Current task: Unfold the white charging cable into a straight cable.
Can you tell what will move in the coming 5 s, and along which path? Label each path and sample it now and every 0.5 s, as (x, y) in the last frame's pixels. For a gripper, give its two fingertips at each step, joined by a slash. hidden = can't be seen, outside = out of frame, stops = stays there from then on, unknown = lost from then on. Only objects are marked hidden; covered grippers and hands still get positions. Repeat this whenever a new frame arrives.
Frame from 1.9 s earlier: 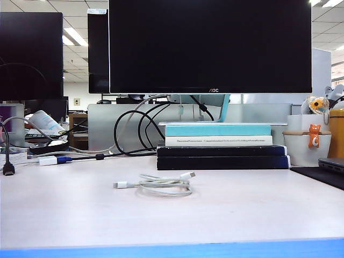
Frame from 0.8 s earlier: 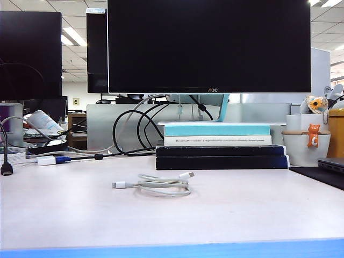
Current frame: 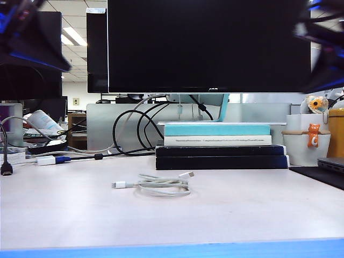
white charging cable: (160, 184) (160, 184) (160, 184) (160, 184) (160, 184) (160, 184) (160, 184) (160, 184) (160, 185) (161, 187) (152, 139)
robot's left gripper: (72, 72)/(72, 71) (72, 93)/(72, 93) (64, 118)/(80, 110) (71, 115)/(85, 105) (74, 112)/(88, 102) (72, 114)/(86, 104) (69, 117)/(83, 106) (70, 116)/(84, 105) (71, 115)/(86, 104) (72, 115)/(86, 104) (71, 126)/(96, 107)
robot's right gripper: (298, 92)/(300, 93) (255, 106)/(256, 107) (224, 124)/(226, 125) (201, 142)/(210, 147) (199, 158)/(208, 162) (178, 166)/(187, 168) (187, 174)/(197, 174) (186, 173)/(195, 173) (181, 176)/(189, 177) (183, 184)/(186, 185) (176, 136)/(177, 136)

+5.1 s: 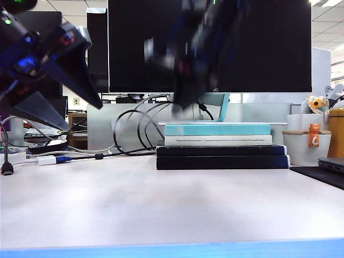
white charging cable: (148, 116) (151, 63) (156, 55) (160, 47) (153, 25) (145, 11) (156, 8) (170, 12) (189, 1) (187, 2) (165, 39)
robot's left gripper: (71, 130)/(100, 109) (117, 85)/(135, 46) (128, 59)/(142, 13) (125, 52)/(140, 7) (127, 33)/outside (140, 32)/outside (150, 7)/(152, 3) (165, 7)/(166, 6) outside outside (164, 20)/(164, 18)
robot's right gripper: (173, 111)/(175, 112) (174, 60)/(175, 61) (173, 52)/(175, 53) (178, 41)/(180, 42) (172, 21)/(174, 21) (165, 6)/(167, 7) (171, 2)/(172, 3) outside outside outside outside

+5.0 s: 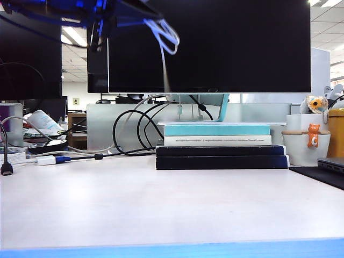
white charging cable: (165, 39) (193, 36) (219, 26) (167, 40) (128, 69) (198, 130) (230, 163) (227, 162) (211, 147) (188, 130) (152, 103)
robot's left gripper: (164, 20)/(164, 19) outside outside outside (138, 49)/(164, 18) (82, 77)/(117, 73) (83, 77)/(118, 73) (144, 51)/(171, 23) (167, 66)/(194, 37) outside (159, 28)/(178, 22)
robot's right gripper: outside outside outside outside outside outside (279, 53)/(280, 53) (268, 60)/(269, 60) outside outside outside

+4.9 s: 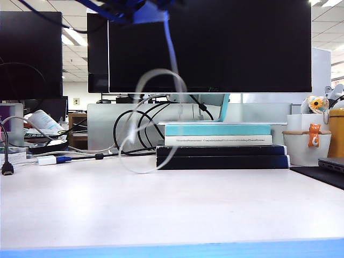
white charging cable: (157, 105) (118, 93) (125, 68) (157, 73) (258, 152) (287, 168) (243, 160) (150, 159) (89, 138) (63, 83) (60, 57)
robot's left gripper: (168, 19)/(187, 10) (121, 41)/(142, 41) (90, 46)/(112, 53) (51, 44)/(72, 56) (12, 28)/(34, 42) outside outside outside (95, 30)/(124, 30) (64, 44)/(87, 47) (43, 60)/(66, 67)

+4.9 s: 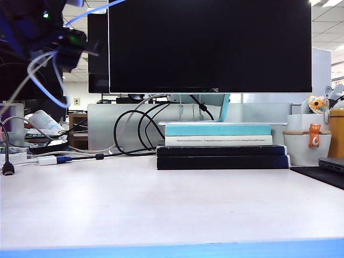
white charging cable: (49, 67) (92, 26) (145, 38) (232, 171) (252, 175) (238, 153) (186, 150) (144, 156) (43, 162) (74, 70) (140, 25)
robot's left gripper: (50, 65)/(73, 71) (15, 55)/(40, 63) outside outside (45, 12)/outside outside outside (55, 6)/outside (21, 24)/(34, 23) (6, 37)/(19, 38) outside

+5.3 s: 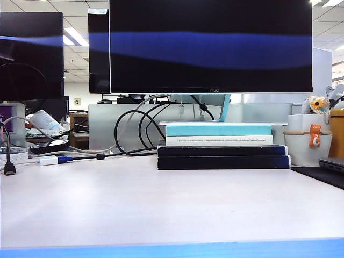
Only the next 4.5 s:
white charging cable: (167, 48) (167, 84) (167, 134) (153, 175) (150, 178) stops
robot's left gripper: outside outside outside/(8, 88) (0, 61)/(40, 62) outside/(12, 43) outside outside outside outside outside

